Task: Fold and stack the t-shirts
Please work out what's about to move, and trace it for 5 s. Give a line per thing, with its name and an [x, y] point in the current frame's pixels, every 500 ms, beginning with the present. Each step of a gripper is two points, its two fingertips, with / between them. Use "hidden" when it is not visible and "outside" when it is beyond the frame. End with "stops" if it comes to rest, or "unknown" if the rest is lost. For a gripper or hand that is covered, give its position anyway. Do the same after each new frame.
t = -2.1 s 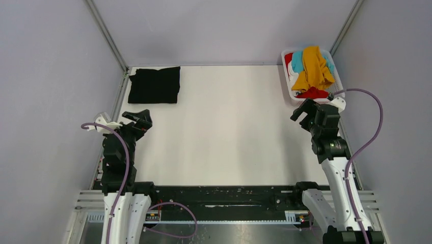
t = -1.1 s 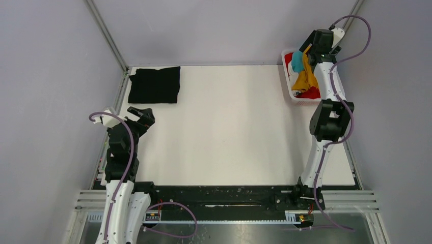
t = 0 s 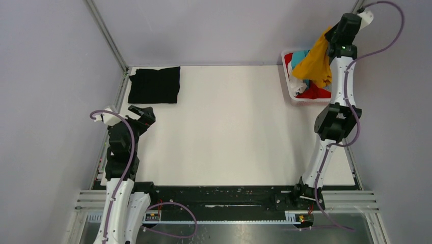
yellow-orange t-shirt: [317, 61] [323, 33] [259, 79] [241, 140] [243, 140] [243, 140] [242, 138] [233, 133] [223, 129] [218, 133] [215, 140]
robot's left gripper: [136, 119]/[150, 107] [138, 119]/[152, 108] [142, 122]/[156, 111] [155, 129]/[167, 117] [187, 149]/[202, 142] [200, 151]/[208, 150] [202, 140]/[202, 140] [192, 125]/[192, 125] [142, 101]/[142, 101] [137, 111]/[137, 111] [165, 117]/[166, 116]
robot's right gripper: [332, 30]/[332, 31] outside [231, 51]/[232, 51] [257, 115]/[276, 115] [263, 127]/[283, 130] [264, 147]/[283, 151] [264, 156]/[281, 162] [274, 139]/[274, 139] [309, 107]/[309, 107] [306, 114]/[306, 114] [286, 121]/[286, 121]

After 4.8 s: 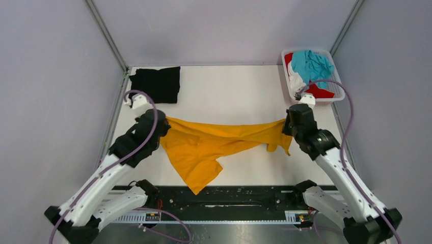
yellow-orange t-shirt: [214, 144] [217, 133] [221, 126] [222, 125] [222, 124] [222, 124] [222, 126] [225, 129] [227, 128] [227, 127] [228, 125]
robot's left gripper: [162, 118]/[162, 118] [171, 102]/[172, 101] [172, 97]/[188, 89] [197, 131]/[215, 127] [202, 148]/[219, 143] [194, 142]/[211, 136] [185, 142]/[202, 136] [169, 154]/[187, 145] [172, 169]/[187, 161] [186, 158]/[186, 158] [176, 113]/[177, 113]
robot's right gripper: [286, 123]/[286, 123] [283, 106]/[283, 106] [274, 91]/[291, 98] [273, 114]/[290, 122] [267, 122]/[279, 129] [278, 127]/[278, 127] [286, 155]/[293, 159] [288, 147]/[302, 156] [281, 153]/[294, 162] [285, 156]/[286, 157] [287, 132]/[287, 132]

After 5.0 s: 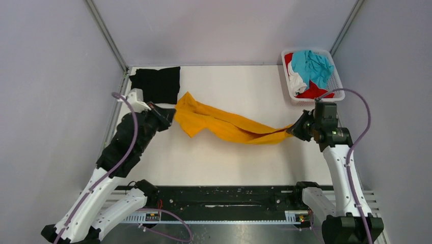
yellow-orange t-shirt: [228, 125] [221, 127] [214, 131] [211, 138] [223, 145] [226, 148] [226, 146] [226, 146] [226, 146] [226, 145] [226, 142]
robot's left gripper: [174, 109]/[175, 109] [145, 87]/[146, 86] [83, 76]/[84, 77] [28, 80]/[28, 81] [150, 49]/[151, 49] [182, 83]/[190, 82] [184, 92]/[201, 87] [196, 106]/[206, 100] [200, 106]/[204, 103] [207, 91]/[207, 90] [206, 90]/[221, 86]
robot's right gripper: [288, 130]/[288, 130] [307, 110]/[307, 110] [340, 100]/[340, 100] [362, 113]/[362, 113] [319, 91]/[319, 91] [280, 102]/[288, 108] [273, 99]/[289, 107] [269, 115]/[286, 122] stops

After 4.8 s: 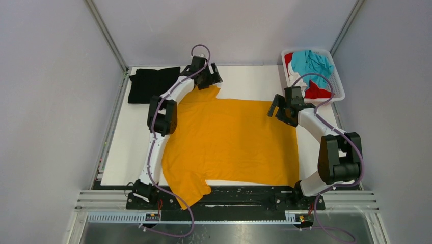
yellow-orange t-shirt: [226, 142] [226, 142] [226, 142] [223, 134] [222, 125] stops
robot's left gripper: [209, 86]/[221, 81] [194, 95]/[211, 89] [186, 126]/[201, 119] [185, 114]/[198, 104] [184, 109]/[197, 98] [181, 111]/[195, 100] [178, 144]/[196, 137] [184, 177]/[197, 175] [192, 180]/[193, 180] stops
robot's right gripper: [269, 115]/[286, 122] [267, 120]/[284, 127] [258, 130]/[275, 136] [249, 112]/[265, 118] [243, 97]/[258, 103] [245, 92]/[260, 98] [269, 115]/[287, 122] [278, 130]/[295, 139] [283, 139]/[297, 152] [283, 143]/[294, 157] [286, 150]/[286, 150]

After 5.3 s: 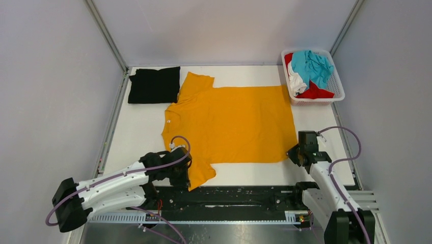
yellow-orange t-shirt: [225, 126] [227, 122] [228, 117] [229, 114] [229, 114] [229, 113] [229, 113] [229, 114] [228, 129] [227, 142] [227, 145]
robot's left gripper: [189, 185]/[190, 185] [203, 164]/[203, 164] [196, 135]/[197, 135] [187, 117]/[188, 117] [185, 101]/[192, 100] [179, 108]/[196, 103] [179, 140]/[195, 133] [174, 141]/[189, 132] [168, 160]/[183, 149] [163, 171]/[177, 157] [161, 173]/[175, 159]
robot's right gripper: [288, 154]/[288, 154] [287, 151]/[287, 151] [287, 136]/[287, 136] [289, 127]/[289, 127] [287, 118]/[289, 119] [281, 111]/[296, 123] [257, 125]/[273, 133] [258, 129]/[274, 137] [258, 147]/[274, 156] [256, 166]/[274, 174] [256, 168]/[274, 176]

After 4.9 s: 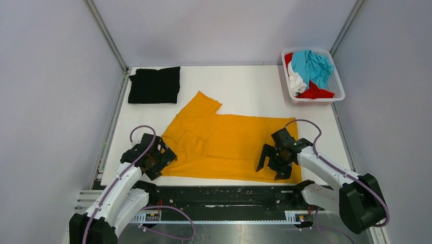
robot's left gripper: [161, 174]/[176, 159] [166, 153]/[181, 140] [164, 164]/[179, 152] [157, 169]/[174, 156] [168, 118]/[184, 108] [185, 88]/[202, 83] [186, 96]/[200, 93] [193, 95]/[194, 95] [195, 99]/[195, 99] stops
robot's right gripper: [257, 170]/[274, 178] [254, 145]/[270, 152] [258, 138]/[274, 145] [264, 132]/[281, 140] [272, 125]/[288, 135] [272, 125]/[288, 134] [272, 127]/[289, 136] [275, 127]/[292, 136] [276, 101]/[295, 100] [272, 112]/[286, 105] [279, 121]/[289, 115]

